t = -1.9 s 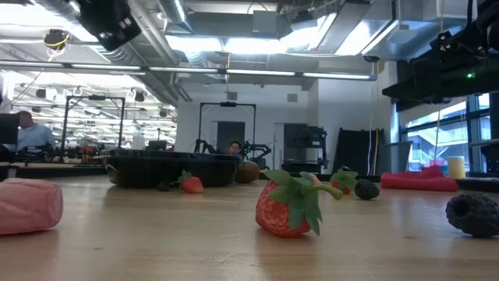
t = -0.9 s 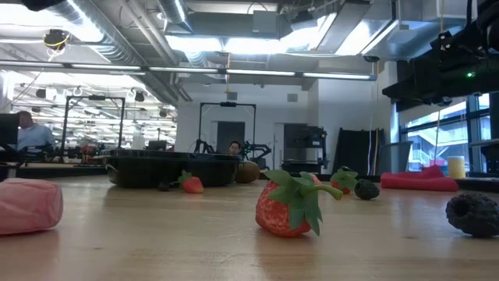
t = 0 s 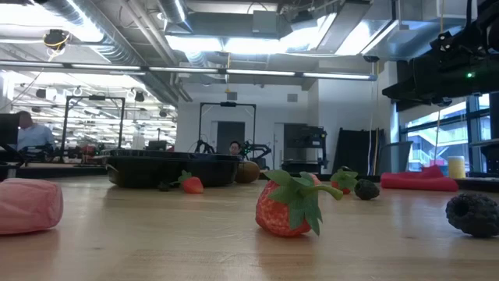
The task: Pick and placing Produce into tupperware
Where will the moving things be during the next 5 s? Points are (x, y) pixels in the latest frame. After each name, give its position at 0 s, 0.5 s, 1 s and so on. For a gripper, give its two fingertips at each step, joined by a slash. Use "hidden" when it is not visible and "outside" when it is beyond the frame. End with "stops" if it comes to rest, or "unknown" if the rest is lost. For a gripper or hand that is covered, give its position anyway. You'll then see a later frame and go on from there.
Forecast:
pink soft food piece: (23, 206) (23, 206) (23, 206) (23, 206) (23, 206) (23, 206) (23, 206) (34, 203) (51, 196) (95, 170) (208, 131)
robot's left gripper: outside outside (91, 73)/(31, 12) (108, 101)/(62, 66) (81, 154)/(4, 147) (61, 190)/outside (64, 190)/outside (61, 203)/outside (66, 202)/(41, 210) (113, 162)/(105, 162) (215, 136)/(220, 136)

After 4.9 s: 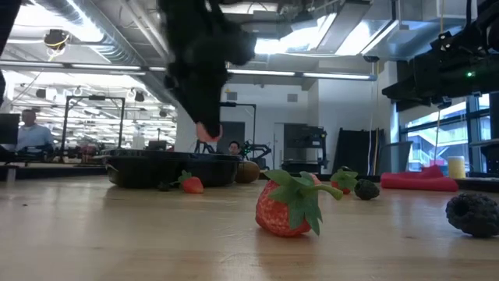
pink soft food piece: (208, 131) (209, 132) (207, 133) (201, 140) hidden hidden hidden hidden hidden hidden hidden
robot's left gripper: (209, 135)/(213, 135) (209, 134)/(214, 135) (205, 135)/(211, 137) (200, 131)/(205, 134) (198, 131)/(205, 135) (212, 112)/(195, 121) (208, 138)/(181, 143) (209, 151)/(182, 157) (211, 164)/(186, 171) (199, 188)/(171, 194) (193, 186)/(171, 195)

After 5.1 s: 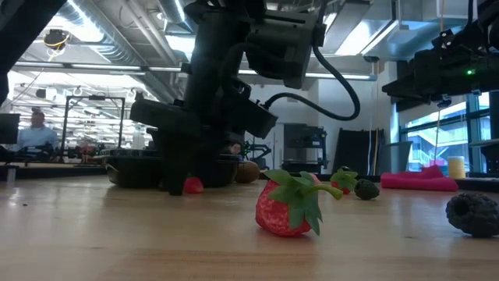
red strawberry with leaves: (191, 183) (189, 184) (182, 184) (174, 184) (167, 184) (164, 183) (141, 182) (116, 182) (108, 182) stops
small dark blueberry: (163, 187) (163, 187) (163, 187) hidden hidden hidden hidden (143, 185) stops
robot's left gripper: (193, 186)/(171, 195) (193, 187)/(171, 196) (188, 190)/(176, 195) (180, 188)/(170, 192) (169, 186)/(153, 190) (166, 186)/(156, 188) (149, 182)/(142, 183) (151, 184)/(149, 185) (131, 164)/(129, 164) (143, 159)/(125, 163) (147, 151)/(132, 152)

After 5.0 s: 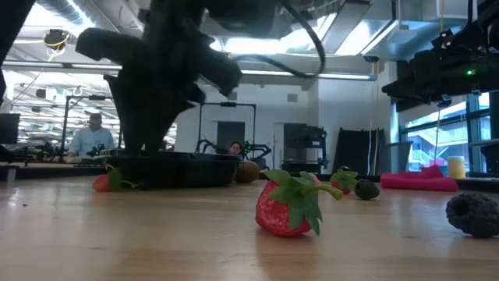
red strawberry with leaves: (108, 182) (107, 182) (106, 182) (105, 182) (104, 183) (104, 183) (98, 183) (107, 161) (186, 115) (195, 131) (194, 133)
robot's left gripper: (147, 151)/(132, 152) (115, 174)/(97, 179) (124, 173)/(108, 179) (123, 184)/(108, 190) (119, 187)/(106, 193) (117, 188)/(108, 192) (113, 190)/(112, 190) (92, 170)/(92, 170) (201, 117)/(201, 117) (207, 134)/(207, 134) (206, 136)/(206, 136)

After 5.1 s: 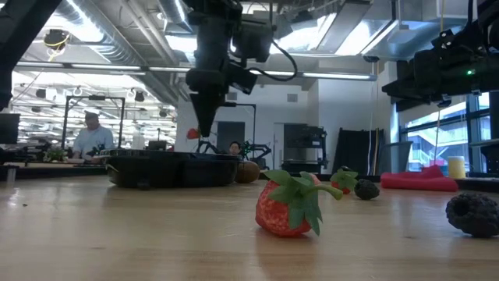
black plastic container: (172, 169) (172, 169) (172, 169) (172, 169) (172, 169) (174, 169) (180, 169) (188, 169) stops
robot's left gripper: (204, 136)/(204, 136) (188, 131)/(181, 130) (191, 80)/(182, 73) (191, 94)/(190, 92) (160, 107)/(151, 92) (149, 146)/(143, 138) (143, 170)/(140, 168) (141, 168)/(138, 165) (140, 132)/(138, 126) (147, 145)/(152, 143) (143, 179)/(150, 183)

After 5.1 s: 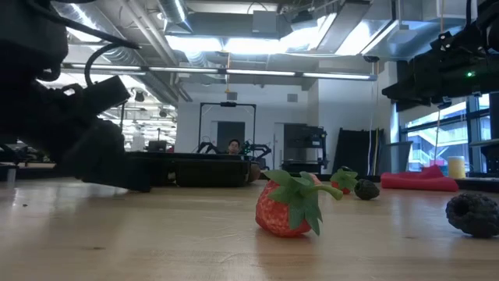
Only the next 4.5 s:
robot's left gripper: (142, 185)/(149, 189) (144, 185)/(151, 189) (145, 194)/(150, 197) (138, 198)/(139, 200) (143, 174)/(144, 174) (157, 131)/(158, 131) (153, 141)/(159, 142) (159, 134)/(166, 135) (166, 113)/(162, 107) (170, 110)/(165, 106)
robot's right gripper: (382, 93)/(387, 96) (382, 93)/(387, 96) (382, 93)/(387, 96) (382, 93)/(387, 96) (382, 93)/(387, 96) (382, 93)/(387, 96) (382, 93)/(387, 96) (383, 74)/(386, 82) (376, 59)/(378, 66) (334, 48)/(338, 54)

